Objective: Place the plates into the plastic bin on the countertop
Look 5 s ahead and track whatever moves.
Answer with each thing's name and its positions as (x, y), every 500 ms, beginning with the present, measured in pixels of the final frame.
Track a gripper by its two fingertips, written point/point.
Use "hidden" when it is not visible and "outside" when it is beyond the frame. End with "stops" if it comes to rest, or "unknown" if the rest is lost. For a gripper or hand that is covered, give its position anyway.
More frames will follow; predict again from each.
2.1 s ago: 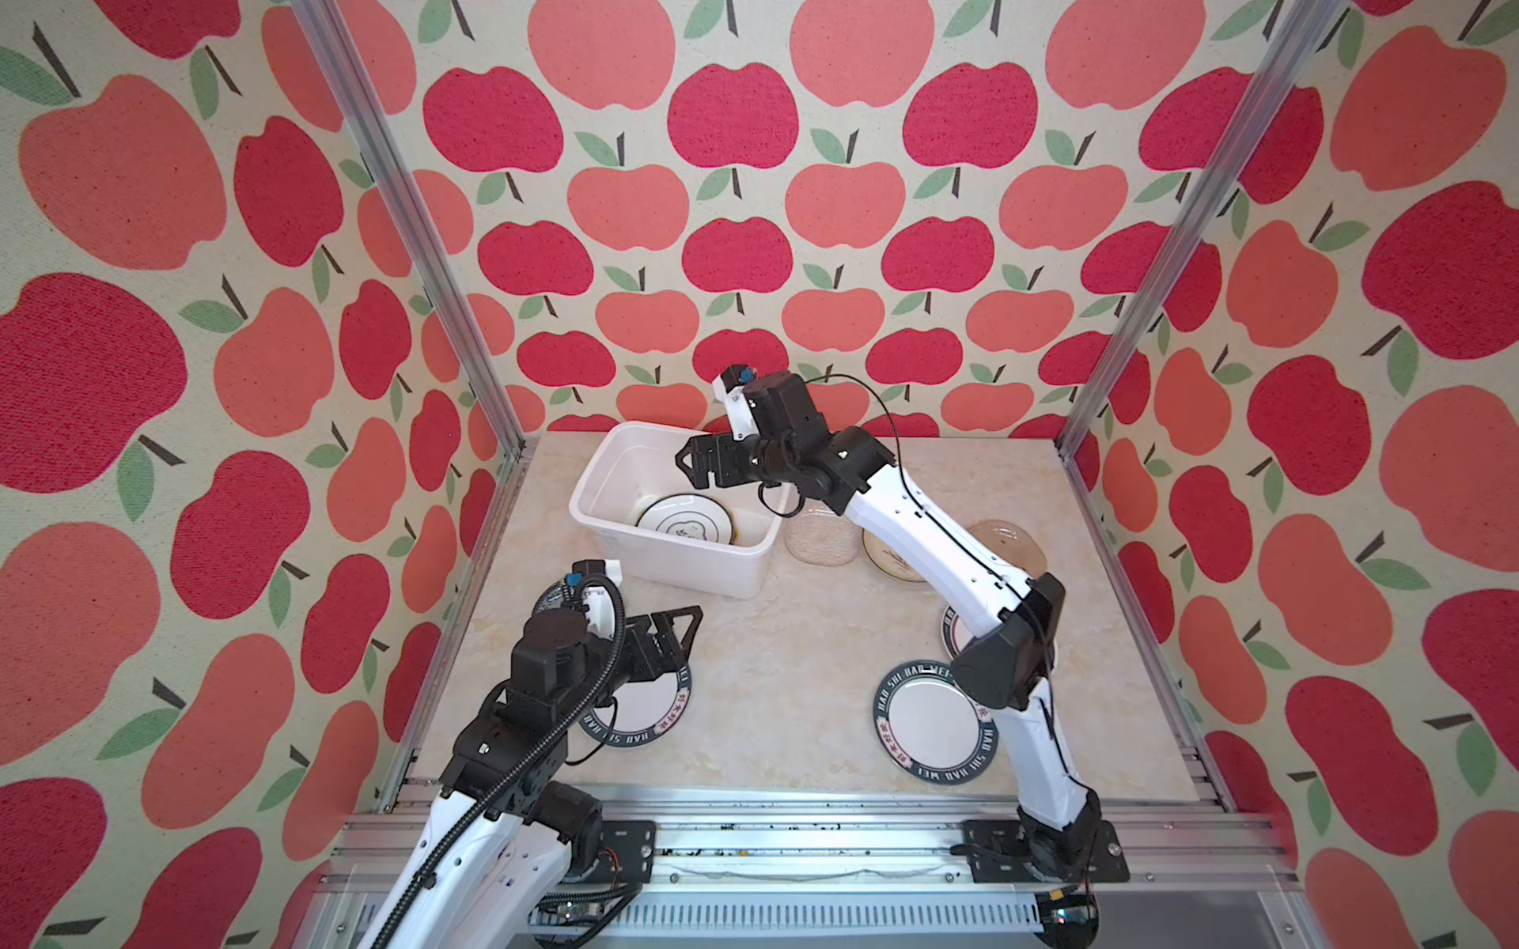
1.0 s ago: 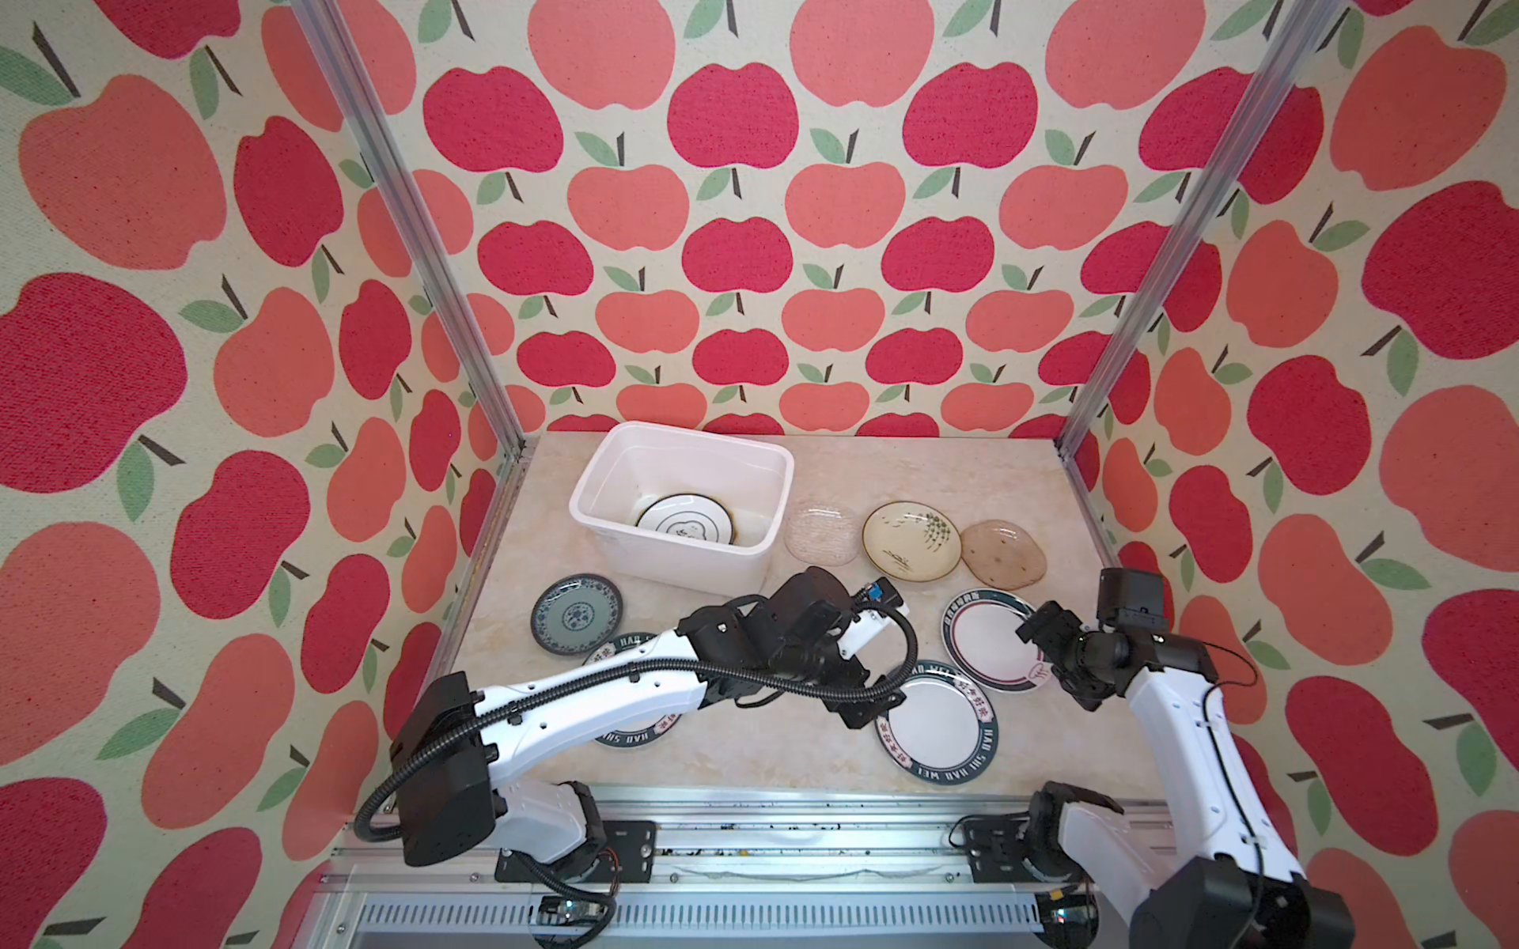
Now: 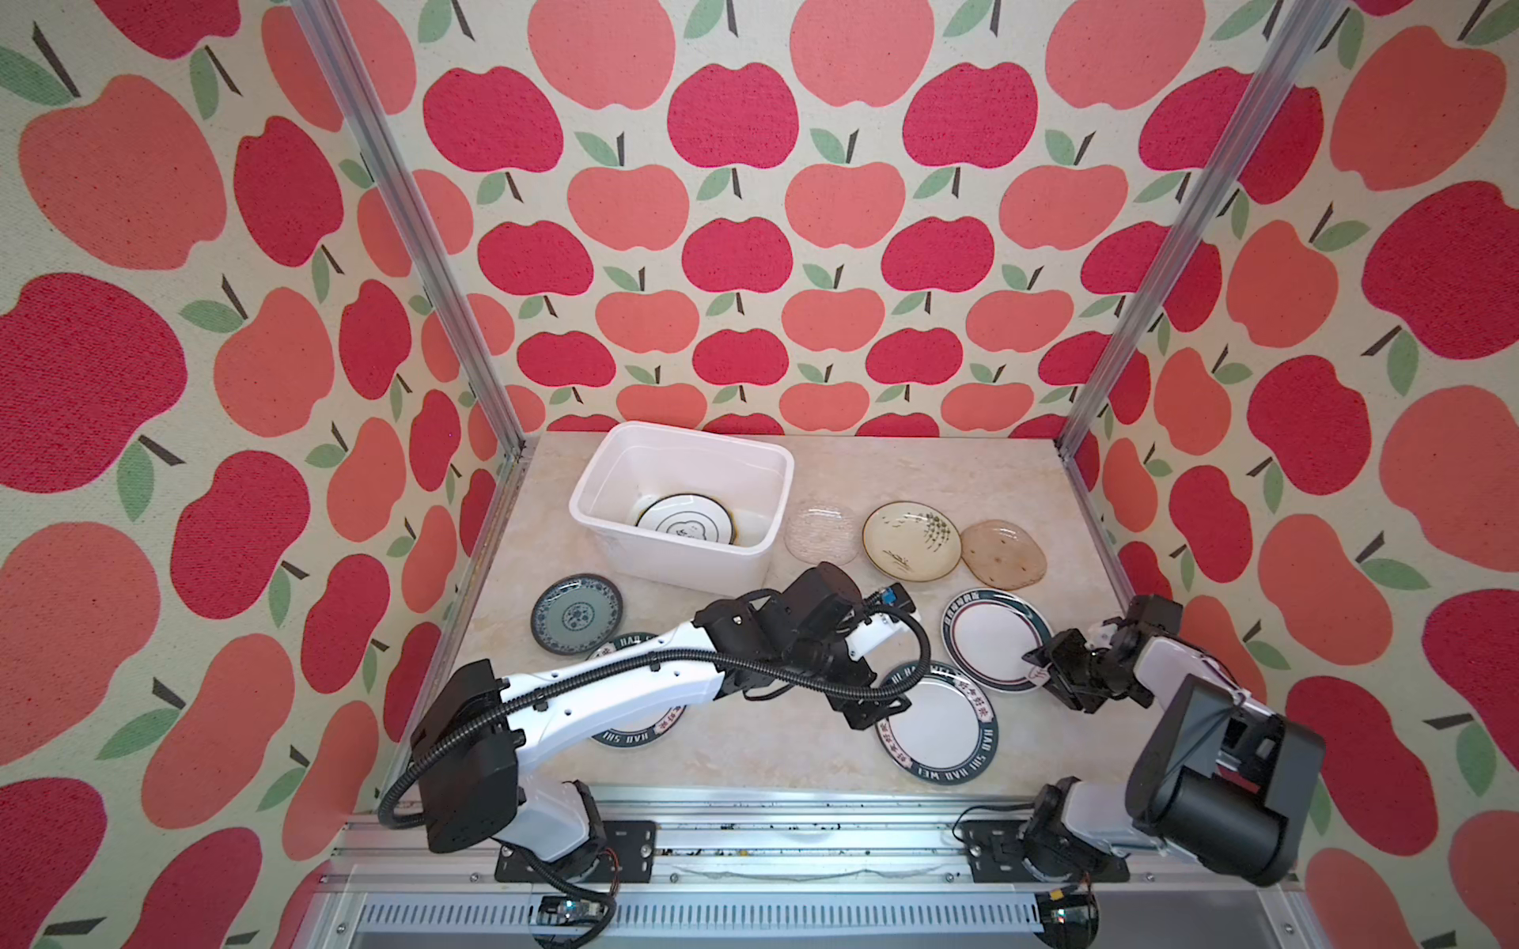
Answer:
green-rimmed plate with red ring: (997, 638) (993, 633) (988, 628) (981, 619) (943, 605) (851, 620) (812, 614) (799, 608) stops
robot's left gripper: (872, 647)/(907, 706) (875, 649)/(910, 707) (878, 645)/(913, 702) (832, 604)/(874, 651) (783, 571)/(830, 607) (777, 572)/(825, 606) (772, 571)/(821, 606) stops
robot's right gripper: (1025, 657)/(1042, 683) (1025, 662)/(1031, 671) (1019, 657)/(1023, 662) (1027, 643)/(1030, 646) (994, 616)/(997, 618) (891, 631)/(894, 633) (854, 625)/(856, 627) (839, 616)/(843, 620) (837, 624)/(848, 634) (822, 611)/(837, 626) (818, 614)/(828, 624)

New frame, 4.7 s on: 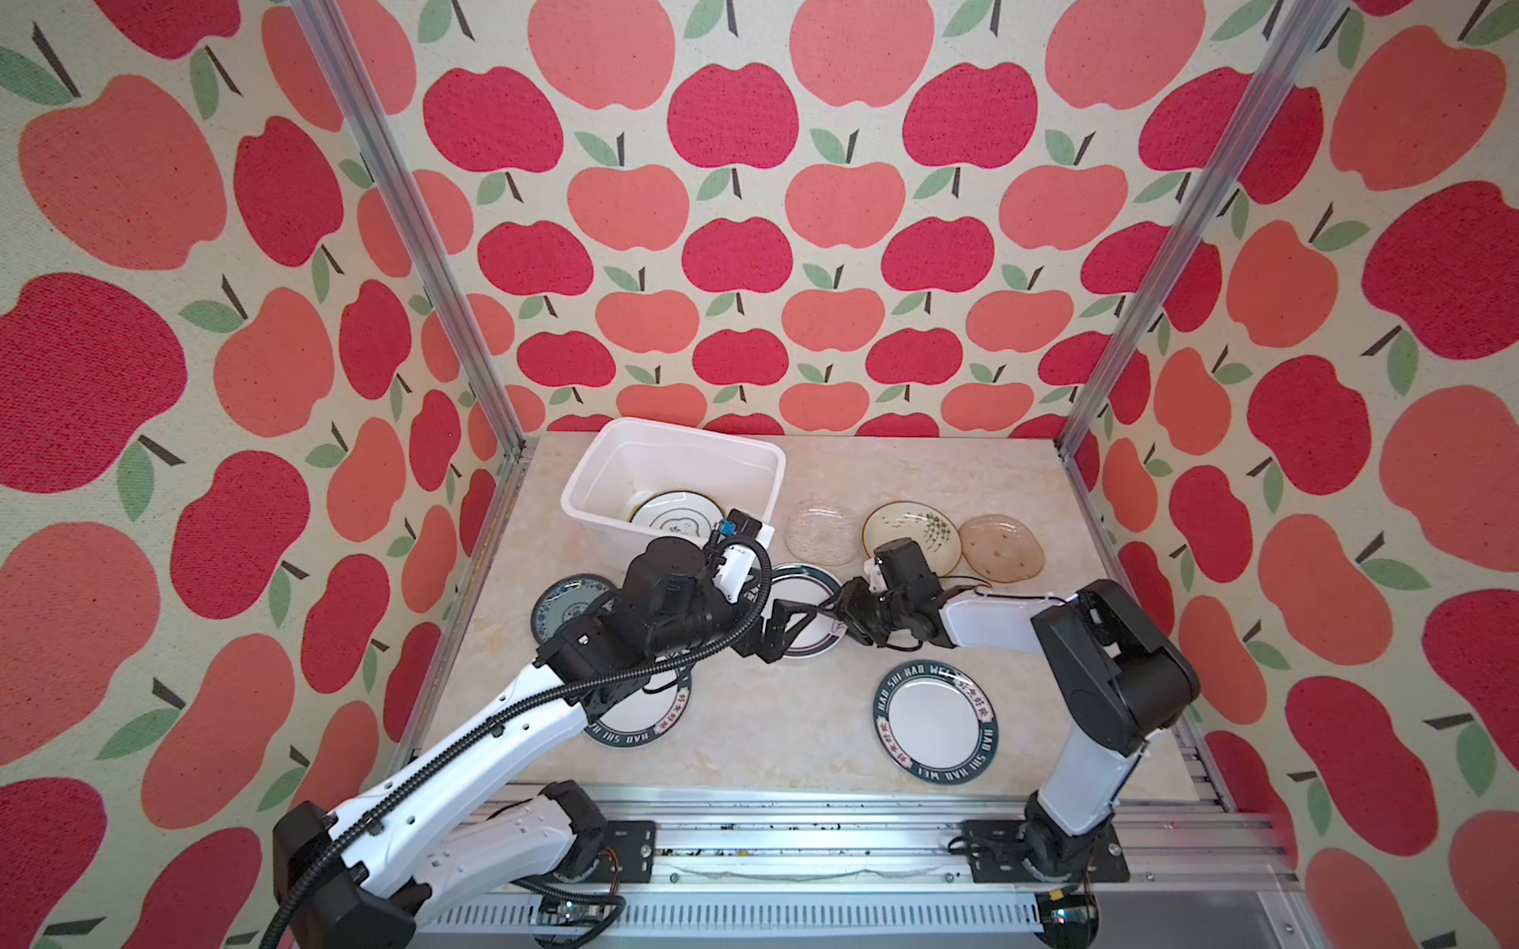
white plastic bin: (674, 505) (674, 505) (674, 505) (674, 505) (674, 505) (674, 505) (674, 505) (673, 505) (682, 510) (709, 521) (712, 522)
green-rimmed plate with red ring: (793, 610) (793, 607) (803, 554) (815, 477) (745, 466) (699, 482) (693, 486) (685, 496) (691, 510) (720, 527) (720, 531)
robot's left gripper: (765, 576)/(815, 610) (765, 576)/(814, 610) (706, 548)/(766, 562) (572, 552)/(631, 521) (575, 572)/(611, 524) (580, 576)/(616, 530) (584, 582)/(620, 536) stops
robot's right gripper: (818, 609)/(833, 624) (820, 615)/(824, 619) (849, 611)/(852, 613) (860, 483)/(863, 485) (747, 447)/(750, 449) (719, 482)/(722, 484) (716, 487)/(720, 489) (692, 479)/(695, 481) (705, 505)/(708, 507) (744, 531)/(748, 533) (736, 527)/(739, 530)

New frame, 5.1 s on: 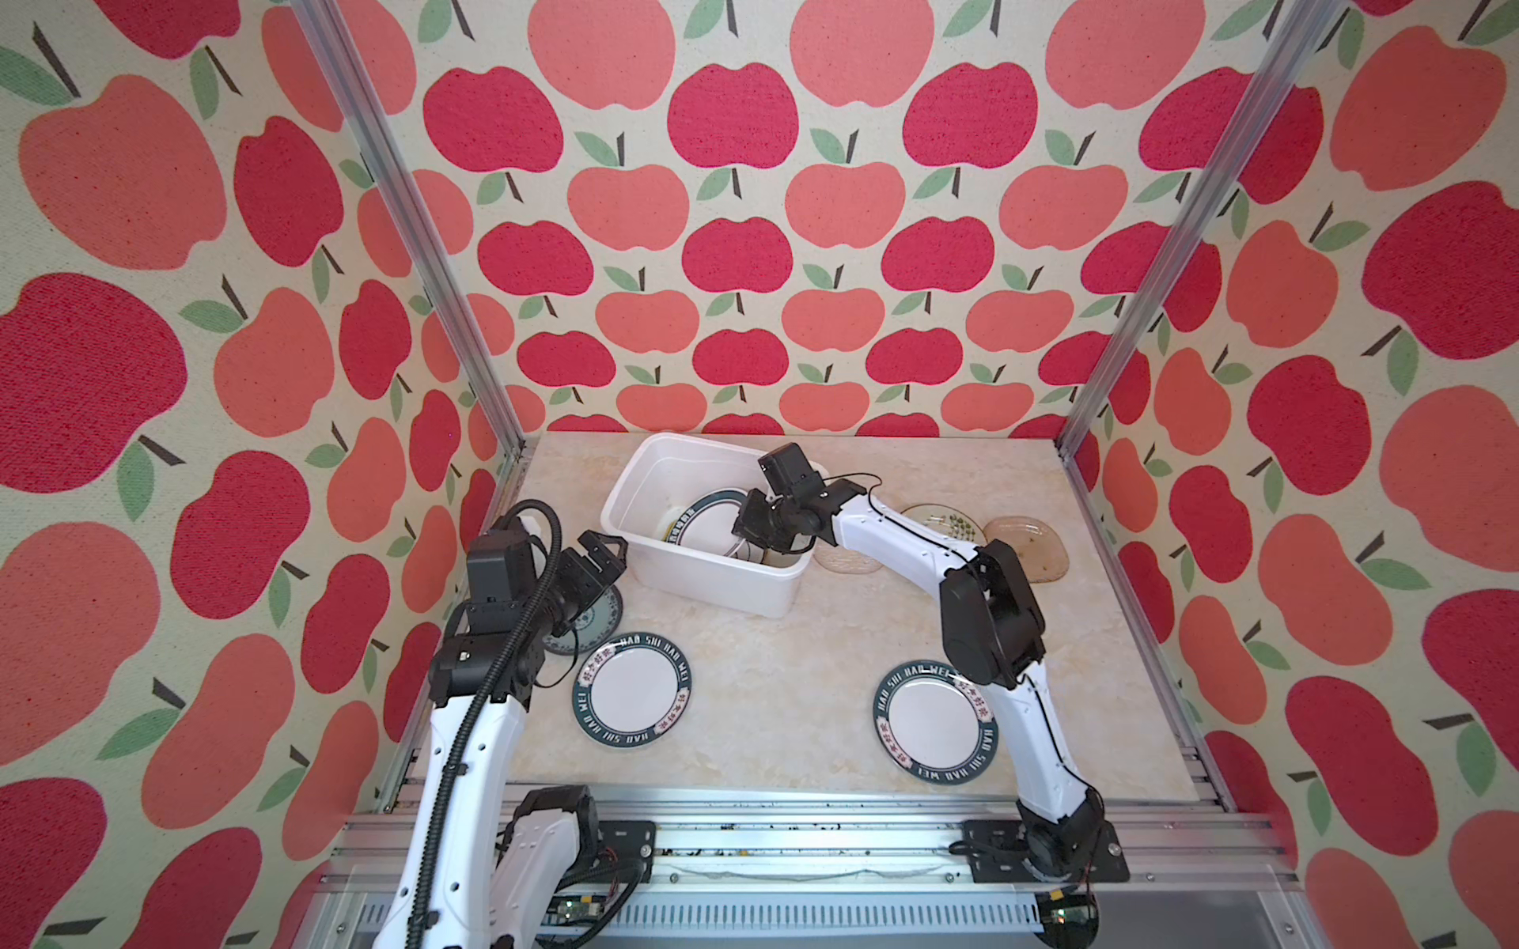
robot's left gripper: (584, 585)/(623, 542) (583, 586)/(623, 543) (583, 586)/(623, 543) (578, 585)/(619, 543) (576, 593)/(619, 552) (575, 593)/(620, 553) (673, 557)/(728, 560) (806, 621)/(854, 673) (838, 666)/(894, 693) (866, 694)/(926, 704) (861, 679)/(920, 682)
robot's right gripper: (734, 529)/(737, 531) (722, 529)/(740, 542) (714, 528)/(751, 545) (711, 522)/(761, 534) (713, 513)/(765, 522) (711, 505)/(762, 511) (803, 447)/(855, 455) (936, 596)/(987, 628) (951, 686)/(1010, 724) (944, 710)/(1001, 751) (933, 695)/(985, 738)

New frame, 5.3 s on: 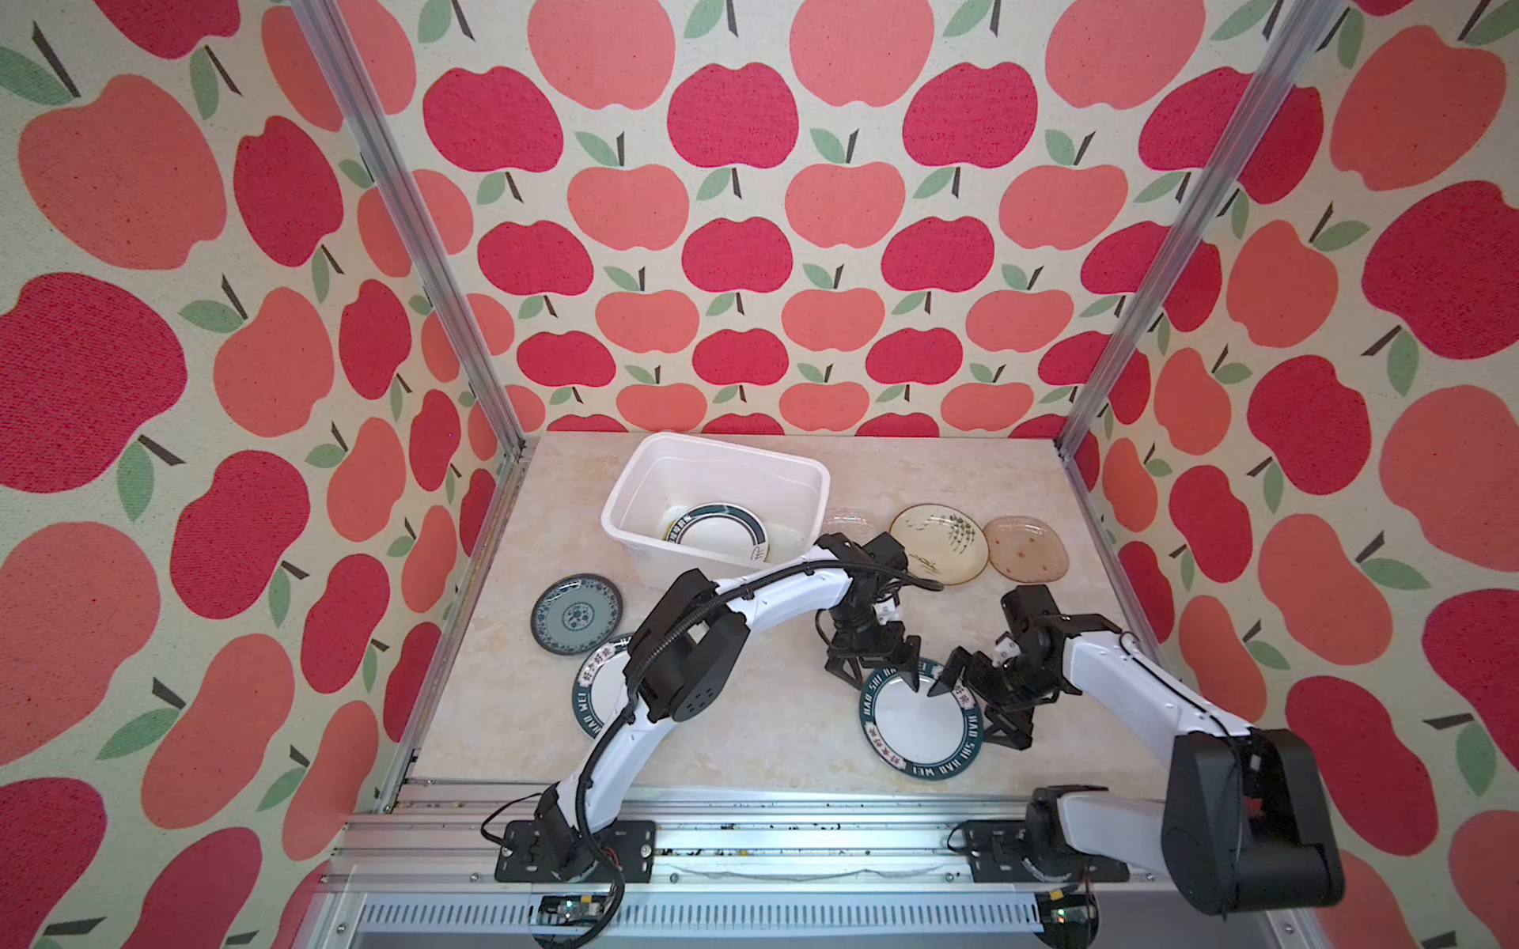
white plate with lettered green rim: (921, 719) (918, 711) (915, 702) (907, 694) (893, 688) (884, 684) (881, 678) (885, 667) (895, 622) (888, 556) (849, 549)
robot's left gripper: (865, 687)/(918, 689) (864, 684)/(907, 684) (856, 680)/(898, 679) (865, 685)/(907, 684) (871, 686)/(913, 685) (870, 685)/(912, 682) (872, 679)/(913, 676) (879, 647)/(923, 642) (862, 532)/(914, 538) (768, 517)/(813, 515) (788, 543)/(811, 537)
robot's right gripper: (930, 694)/(979, 738) (930, 700)/(972, 741) (932, 690)/(965, 723) (929, 678)/(949, 699) (935, 672)/(945, 683) (934, 670)/(942, 678) (933, 676)/(935, 679) (939, 667)/(941, 670) (955, 622)/(957, 624) (949, 555)/(951, 556) (913, 545)/(914, 547)

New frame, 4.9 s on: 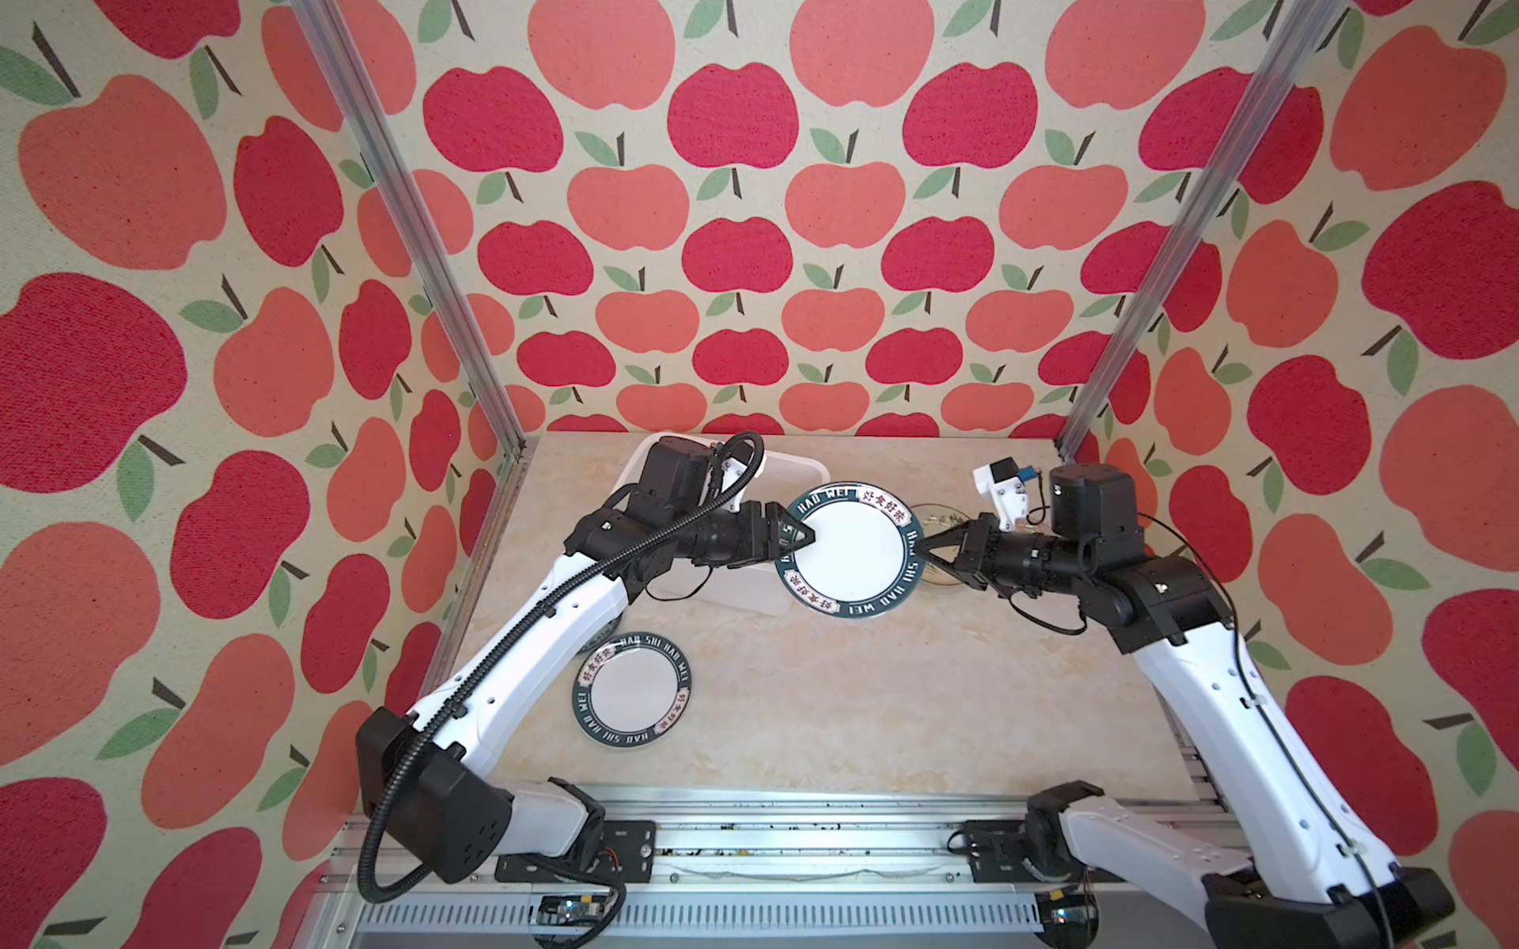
white plate with lettered green rim: (850, 550) (847, 543) (850, 541) (851, 536) (848, 527) (840, 498) (777, 478) (740, 487) (727, 508) (723, 519) (719, 528)
robot's left gripper: (784, 543)/(813, 536) (798, 543)/(807, 540) (803, 535)/(806, 534) (808, 532)/(810, 530) (802, 530)/(806, 526) (741, 528)/(785, 523) (663, 528)/(724, 556) (659, 545)/(720, 573) stops
robot's right gripper: (915, 546)/(917, 548) (911, 541)/(913, 543) (905, 537)/(914, 547) (882, 543)/(891, 552) (881, 537)/(884, 541) (873, 506)/(876, 508) (802, 463)/(805, 466) (752, 482)/(756, 485) (746, 507)/(750, 509) (739, 521)/(743, 523) (735, 530)/(746, 536)

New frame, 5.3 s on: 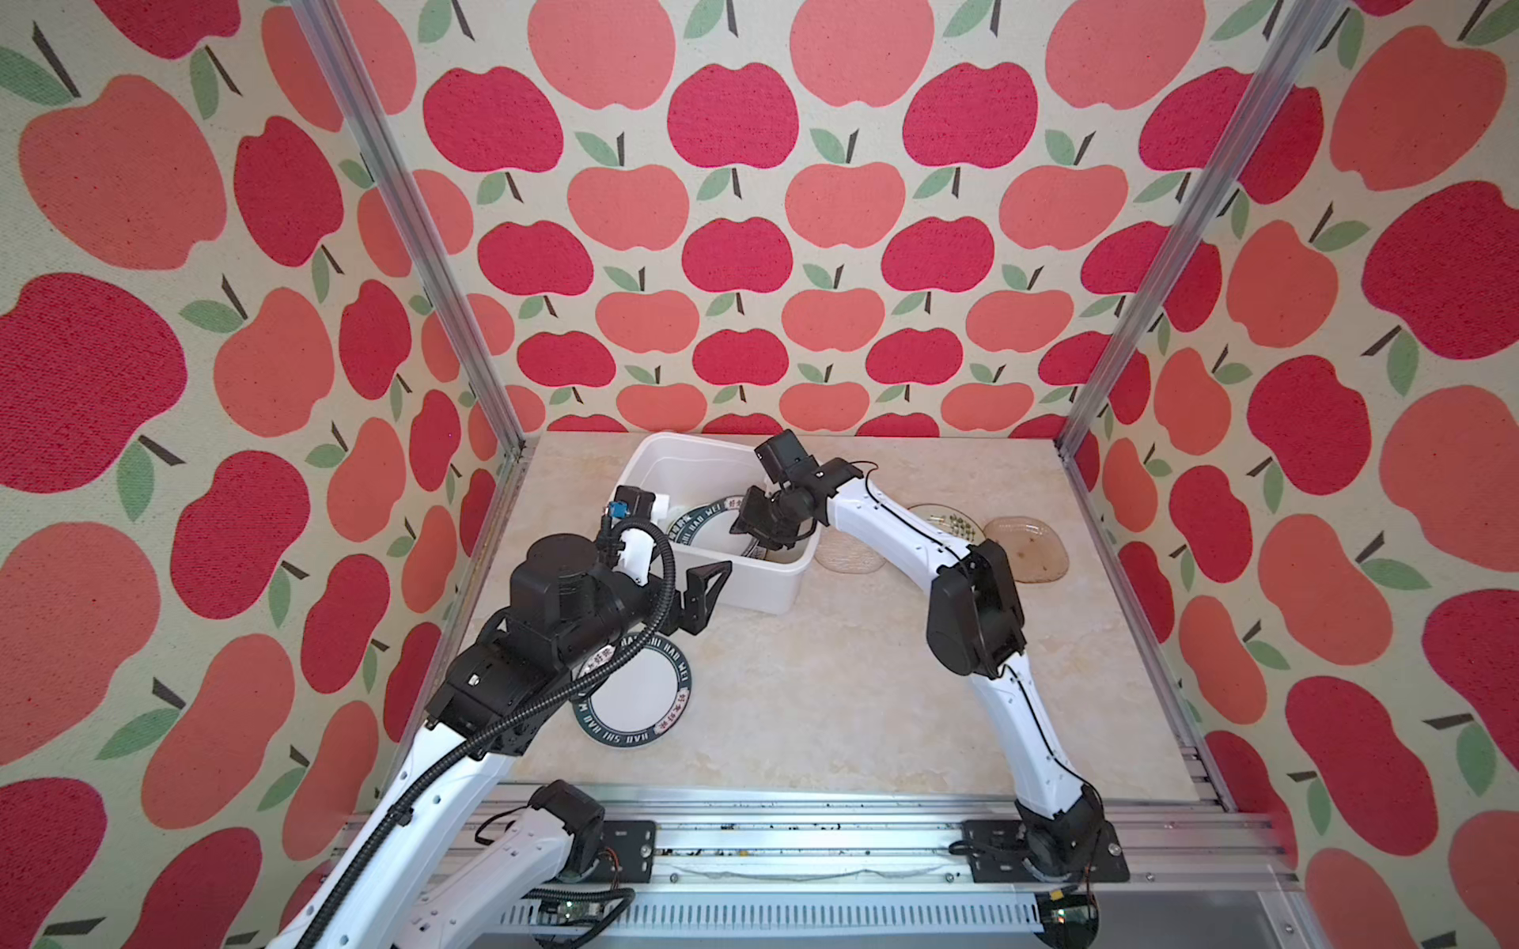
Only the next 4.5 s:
robot's left gripper: (668, 540)/(729, 566) (666, 542)/(727, 567) (663, 543)/(724, 568) (642, 539)/(707, 562) (586, 568)/(658, 564) (571, 645)/(631, 612) (575, 660)/(627, 620) (569, 689)/(617, 643) (569, 684)/(615, 639) (581, 680)/(625, 638)
robot's right gripper: (731, 529)/(748, 539) (726, 538)/(755, 554) (716, 530)/(764, 547) (717, 520)/(767, 533) (712, 475)/(765, 483) (704, 532)/(757, 545) (694, 622)/(737, 650) (664, 672)/(701, 708) (662, 678)/(698, 716) (652, 677)/(687, 715)

